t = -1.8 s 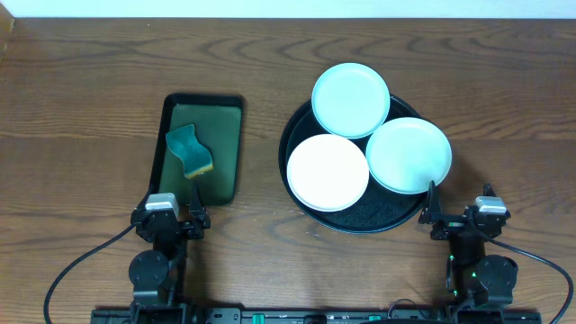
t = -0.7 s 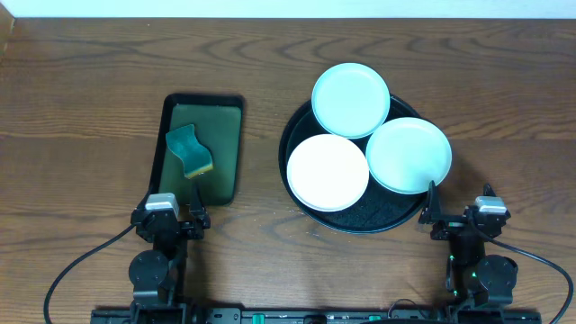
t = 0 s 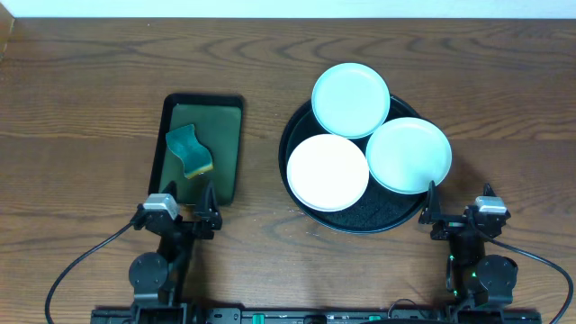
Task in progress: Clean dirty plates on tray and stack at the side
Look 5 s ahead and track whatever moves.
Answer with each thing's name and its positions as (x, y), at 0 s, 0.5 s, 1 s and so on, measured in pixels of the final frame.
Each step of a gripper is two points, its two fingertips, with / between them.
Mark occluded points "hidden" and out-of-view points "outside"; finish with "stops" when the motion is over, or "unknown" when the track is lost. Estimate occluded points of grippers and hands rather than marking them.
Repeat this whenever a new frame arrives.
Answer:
green and yellow sponge: (189, 150) (189, 150) (189, 150) (189, 150) (189, 150) (190, 151) (189, 153) (183, 140) (171, 113) (185, 147) (206, 149)
left gripper: (172, 182)/(211, 181) (168, 162)/(202, 159) (164, 143)/(194, 137) (165, 140)/(195, 131) (171, 148)/(202, 137) (174, 151)/(204, 141) (179, 152)/(200, 146) (175, 140)/(190, 136) (163, 114)/(178, 109) (177, 147)/(193, 142) (198, 148)/(214, 146)

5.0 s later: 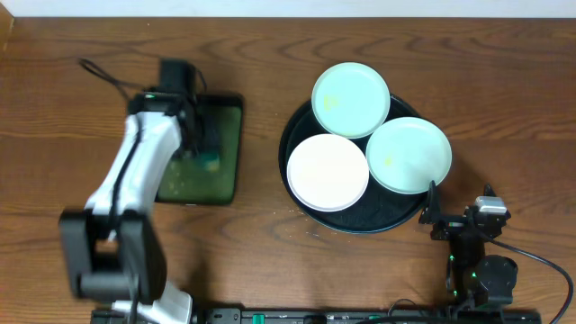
green and yellow sponge: (206, 149) (250, 158) (294, 167) (328, 174) (327, 174) (327, 174) (327, 173) stops
left gripper: (198, 148)/(214, 146) (242, 156)/(258, 156) (285, 163)/(302, 166) (320, 169)/(337, 173) (320, 168)/(337, 173) stops
right gripper: (432, 181)/(488, 184) (432, 181)/(488, 184) (432, 181)/(488, 184) (432, 180)/(488, 182) (447, 179)/(517, 170) (444, 148)/(468, 124) (408, 126)/(403, 87) (358, 137)/(368, 90) (353, 149)/(353, 113) (356, 151)/(347, 126) (358, 145)/(348, 128)

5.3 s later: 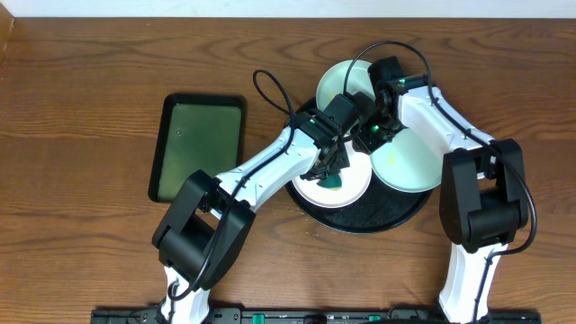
green and yellow sponge: (330, 170) (330, 168) (329, 167) (328, 168) (328, 168) (328, 168) (329, 168) (330, 168) (331, 168) (328, 169) (314, 173)
left gripper: (322, 165)/(339, 169) (322, 164)/(339, 168) (321, 163)/(338, 167) (320, 164)/(337, 168) (320, 164)/(337, 168) (320, 164)/(337, 169) (321, 165)/(339, 170) (323, 166)/(340, 170) (324, 166)/(341, 170) (321, 166)/(338, 171) (308, 169)/(324, 174)

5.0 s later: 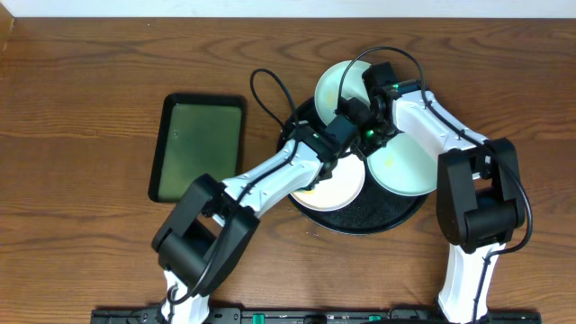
green and yellow sponge: (313, 174) (325, 165) (317, 174) (301, 164) (297, 170) (288, 172) (239, 137) (178, 144) (153, 152) stops
pale pink plate: (325, 173) (325, 173) (325, 173) (316, 171) (316, 172) (318, 173) (320, 168) (325, 135) (320, 119) (325, 127) (381, 108)
mint green plate: (409, 157) (409, 157) (408, 159) (399, 169) stops
left gripper: (307, 169)/(323, 175) (317, 162)/(334, 166) (309, 171)/(326, 174) (294, 161)/(310, 164) (290, 167)/(306, 171) (281, 168)/(297, 173) (232, 134)/(248, 138) (170, 143)/(187, 142) (145, 151)/(162, 148) stops
right gripper: (352, 155)/(347, 145) (352, 155)/(347, 145) (351, 155)/(346, 145) (348, 156)/(342, 145) (348, 156)/(342, 145) (349, 156)/(343, 145) (352, 151)/(346, 141) (347, 158)/(340, 149) (324, 163)/(316, 156) (332, 162)/(325, 154) (409, 107)/(405, 94)

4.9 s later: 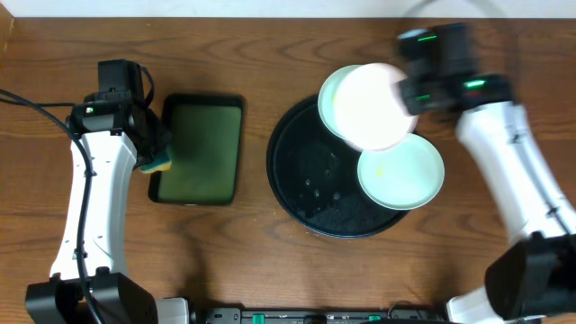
green and yellow sponge: (154, 152) (155, 151) (157, 150) (160, 150) (160, 149) (173, 147) (189, 145) (194, 144) (199, 143) (226, 135) (296, 144)
pale pink plate: (375, 107) (416, 113) (457, 118) stops
mint green plate: (357, 103) (357, 103) (357, 103) (357, 103) (351, 104) (338, 122) (325, 144) (319, 151) (313, 159) stops
left gripper: (146, 151)/(163, 148) (147, 150)/(164, 147) (148, 149)/(166, 146) (152, 149)/(169, 145) (152, 149)/(169, 145) (165, 147)/(182, 143) (181, 145)/(197, 140) (185, 144)/(202, 140) (190, 142)/(207, 139) (218, 135)/(235, 131) (288, 142)/(305, 141)
right gripper: (406, 107)/(401, 94) (432, 105)/(428, 94) (459, 103)/(454, 95) (400, 110)/(398, 92) (379, 110)/(378, 95) (370, 121)/(368, 109) (363, 136)/(359, 125) (356, 143)/(353, 132) (350, 151)/(346, 140) (347, 151)/(344, 140) (344, 149)/(342, 138)

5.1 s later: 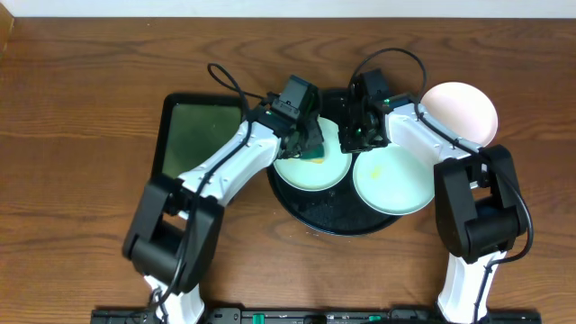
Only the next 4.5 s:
green and yellow sponge: (310, 146) (302, 150) (285, 144) (320, 164) (285, 158) (243, 135) (230, 139) (217, 143) (206, 147) (206, 150)
mint green plate: (312, 154) (312, 154) (311, 153) (311, 153) (311, 152) (316, 147) (321, 132) (327, 116) (349, 96) (436, 89)
left gripper: (301, 144)/(319, 143) (294, 147)/(312, 148) (278, 141)/(295, 143) (311, 162)/(328, 159) (278, 156)/(294, 157) (236, 133)/(252, 134) (222, 138)/(239, 136) (209, 143)/(225, 139) (198, 147)/(214, 141) (198, 150)/(214, 143)
right gripper: (344, 148)/(342, 138) (344, 148)/(342, 138) (344, 148)/(342, 138) (344, 148)/(342, 138) (343, 148)/(341, 138) (347, 140)/(344, 130) (349, 136)/(345, 125) (351, 131)/(346, 121) (376, 113)/(371, 102) (471, 101)/(473, 90)

